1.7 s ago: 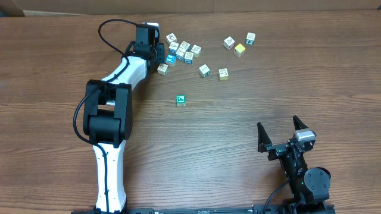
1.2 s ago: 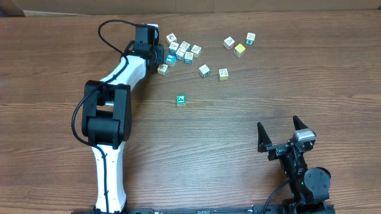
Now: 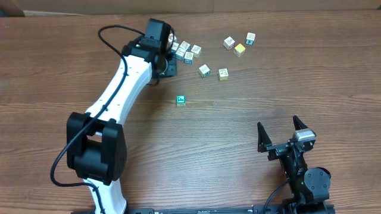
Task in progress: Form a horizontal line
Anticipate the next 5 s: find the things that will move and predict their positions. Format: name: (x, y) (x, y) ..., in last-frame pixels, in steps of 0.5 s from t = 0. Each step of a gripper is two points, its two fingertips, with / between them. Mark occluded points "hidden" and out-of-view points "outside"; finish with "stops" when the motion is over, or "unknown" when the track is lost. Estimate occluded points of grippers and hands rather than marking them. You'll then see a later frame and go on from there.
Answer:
robot's left gripper: (164, 70)/(171, 69) (205, 87)/(212, 87) (186, 76)/(201, 74) (134, 42)/(156, 39) (145, 48)/(164, 49) (149, 48)/(161, 49) (149, 49)/(159, 49) (151, 46)/(156, 46) (154, 38)/(160, 38) (202, 93)/(208, 93) (205, 94)/(210, 93)

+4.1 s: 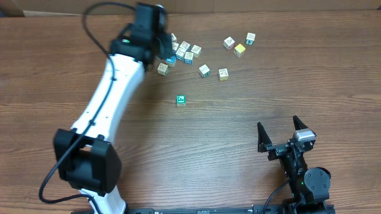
robot's left gripper: (165, 50)/(171, 50) (205, 100)/(211, 99) (204, 95)/(209, 94) (193, 100)/(201, 98) (193, 97)/(205, 96) (204, 86)/(213, 85) (212, 99)/(212, 99) (208, 102)/(208, 102) (205, 100)/(205, 100) (205, 99)/(206, 99) (203, 98)/(203, 98)

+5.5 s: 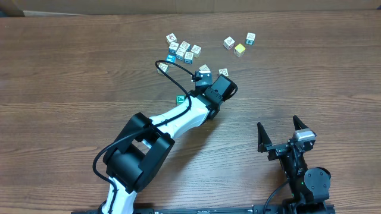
robot's left gripper: (200, 97)/(200, 97) (199, 97)/(199, 97) (198, 97)/(198, 97) (197, 96)/(197, 96) (197, 97)/(197, 97) (196, 97)/(196, 97) (196, 96)/(196, 96) (201, 97)/(201, 97) (203, 81)/(203, 81) (121, 70)/(131, 66) (81, 85)/(106, 67)

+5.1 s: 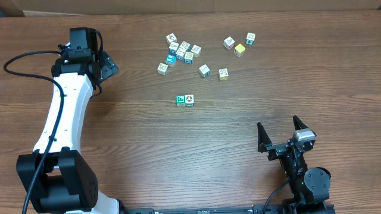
robot's right gripper: (261, 124)/(293, 117) (259, 125)/(289, 117) (258, 124)/(286, 118) (263, 82)/(295, 84) (237, 77)/(241, 79) (195, 112)/(195, 112) (189, 117)/(189, 117) (192, 117)/(192, 117) (194, 116)/(194, 116) (198, 116)/(198, 116) (220, 102)/(224, 103)

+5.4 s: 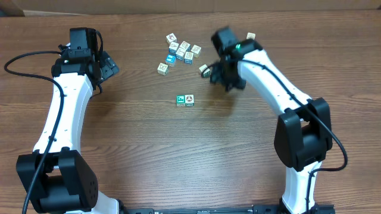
white block with yellowish side: hidden hidden hidden (223, 74) (223, 74) hidden hidden hidden hidden (225, 62) (225, 62)
robot's right gripper: (217, 78)/(234, 82) (217, 59)/(217, 59) (205, 79)/(205, 79) (205, 84)/(205, 84) (206, 77)/(206, 77) (209, 80)/(209, 80) (219, 87)/(219, 87) (225, 76)/(225, 76) (223, 68)/(226, 69) (217, 42)/(238, 49) (222, 54)/(244, 61)

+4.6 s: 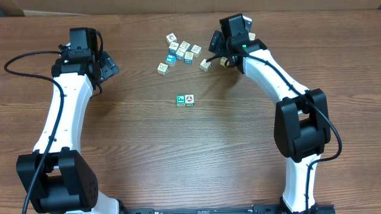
robot's right gripper: (216, 43)/(238, 50) (223, 56)/(245, 63) (220, 57)/(243, 65) (217, 51)/(241, 58) (194, 46)/(212, 48) (195, 57)/(213, 59) (197, 59)/(222, 66) (200, 64)/(217, 69) (203, 66)/(212, 69) (208, 69)/(215, 70) (205, 65)/(217, 66)

